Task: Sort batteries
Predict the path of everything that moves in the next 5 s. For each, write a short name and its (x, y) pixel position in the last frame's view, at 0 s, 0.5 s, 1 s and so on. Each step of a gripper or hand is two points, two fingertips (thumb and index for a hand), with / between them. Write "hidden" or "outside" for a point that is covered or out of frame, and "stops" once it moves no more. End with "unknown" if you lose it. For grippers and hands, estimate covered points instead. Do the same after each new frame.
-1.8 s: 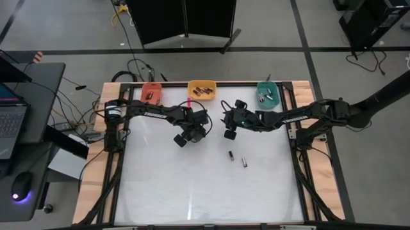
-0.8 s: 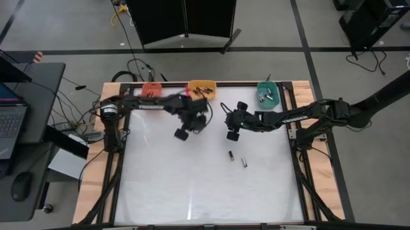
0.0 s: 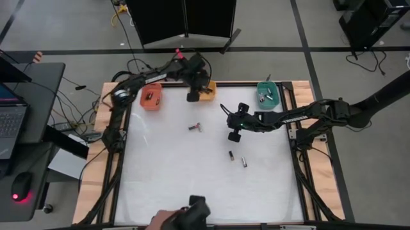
hand on the left: (184, 219)/(179, 211) (183, 211)/(179, 202) (183, 213)/(180, 201) (182, 214)/(178, 204) (176, 221)/(171, 212) (173, 226)/(168, 218) outside outside outside outside outside
robot's left gripper: (201, 89)/(201, 90) (200, 90)/(200, 91) (199, 90)/(199, 93) (200, 88)/(200, 91) (207, 83)/(207, 83) (198, 86)/(198, 86) (186, 101)/(186, 101) stops
robot's right gripper: (228, 121)/(228, 120) (228, 121)/(228, 120) (228, 121)/(228, 121) (228, 121)/(228, 120) (226, 120)/(226, 120) (223, 123)/(223, 123) (228, 139)/(229, 138) (239, 157)/(242, 154) (243, 161)/(248, 158) (244, 160)/(248, 158) (246, 159)/(248, 158)

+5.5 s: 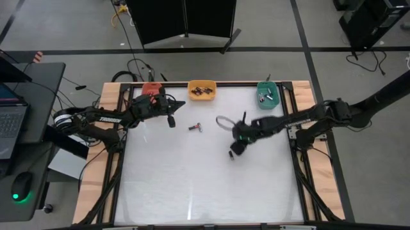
robot's left gripper: (186, 102)/(186, 102) (186, 102)/(186, 103) (186, 102)/(186, 103) (186, 102)/(186, 103) (186, 104)/(186, 104) (186, 105)/(186, 105) (190, 114)/(190, 114) (186, 122)/(186, 122) stops
robot's right gripper: (239, 144)/(240, 142) (246, 94)/(248, 93) (263, 89)/(264, 88) (265, 90)/(267, 89) (260, 92)/(262, 91) (261, 92)/(265, 89) (244, 104)/(244, 104) (224, 128)/(224, 128) (218, 137)/(218, 136) (216, 136)/(217, 135) (216, 134)/(216, 134)

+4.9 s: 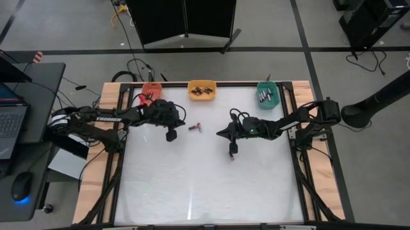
robot's left gripper: (185, 123)/(185, 124) (181, 123)/(181, 125) (181, 123)/(181, 125) (181, 126)/(181, 127) (190, 124)/(191, 129) (193, 125)/(194, 131) (192, 126)/(193, 129) (188, 125)/(188, 127) (167, 104)/(169, 105) (153, 96)/(154, 97) (155, 95)/(156, 96)

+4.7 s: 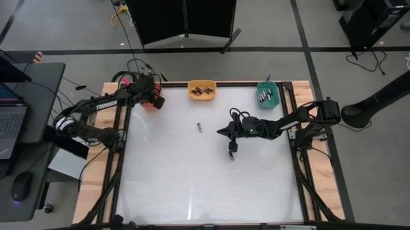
robot's left gripper: (154, 94)/(155, 95) (156, 95)/(157, 95) (155, 94)/(157, 95) (155, 93)/(158, 95) (157, 88)/(159, 90) (174, 98)/(174, 98) (191, 107)/(191, 107) (199, 111)/(199, 111) (200, 109)/(200, 109) stops
robot's right gripper: (217, 132)/(217, 132) (217, 132)/(217, 132) (217, 132)/(217, 132) (217, 132)/(217, 132) (217, 132)/(217, 132) (217, 131)/(217, 130) (220, 135)/(220, 135) (231, 147)/(231, 147) (227, 158)/(230, 155) (230, 158)/(234, 154) (232, 155)/(235, 152)

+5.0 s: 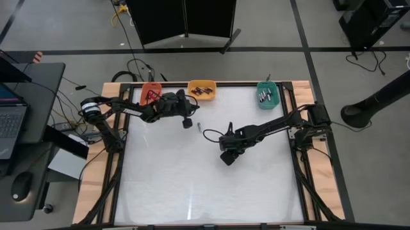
hand on the right: outside outside outside outside (226, 220)/(229, 212) (226, 215)/(230, 206) (226, 213)/(231, 203) (226, 214)/(231, 203) (225, 218)/(230, 208) outside outside
robot's left gripper: (200, 107)/(200, 107) (196, 107)/(196, 107) (190, 107)/(190, 107) (186, 109)/(186, 109) (187, 109)/(187, 109) (187, 109)/(187, 109) (187, 109)/(187, 109) (187, 109)/(187, 109) (187, 111)/(187, 111) (191, 112)/(191, 112) (195, 110)/(195, 111)
robot's right gripper: (232, 155)/(235, 152) (233, 153)/(234, 151) (231, 127)/(232, 125) (218, 93)/(218, 91) (206, 88)/(206, 87) (208, 90)/(209, 88) (208, 91)/(209, 88) (208, 91)/(209, 87) (203, 85)/(203, 85) (206, 97)/(206, 97) (219, 116)/(219, 116)

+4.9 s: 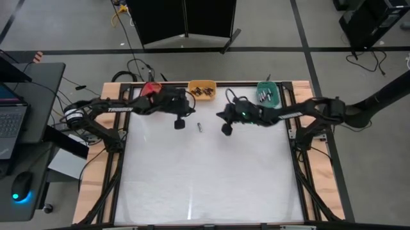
robot's left gripper: (195, 111)/(195, 111) (199, 113)/(199, 113) (200, 121)/(200, 121) (196, 128)/(196, 128) (195, 127)/(195, 130) (196, 129)/(197, 134) (196, 129)/(197, 134) (196, 132)/(197, 134) (200, 130)/(200, 131) (197, 125)/(197, 127) (197, 122)/(197, 123)
robot's right gripper: (216, 114)/(216, 114) (225, 119)/(225, 119) (226, 121)/(226, 121) (225, 122)/(225, 122) (225, 122)/(225, 122) (225, 122)/(225, 122) (225, 122)/(226, 122) (225, 122)/(226, 122) (226, 123)/(227, 123) (226, 123)/(226, 123) (220, 126)/(220, 126)

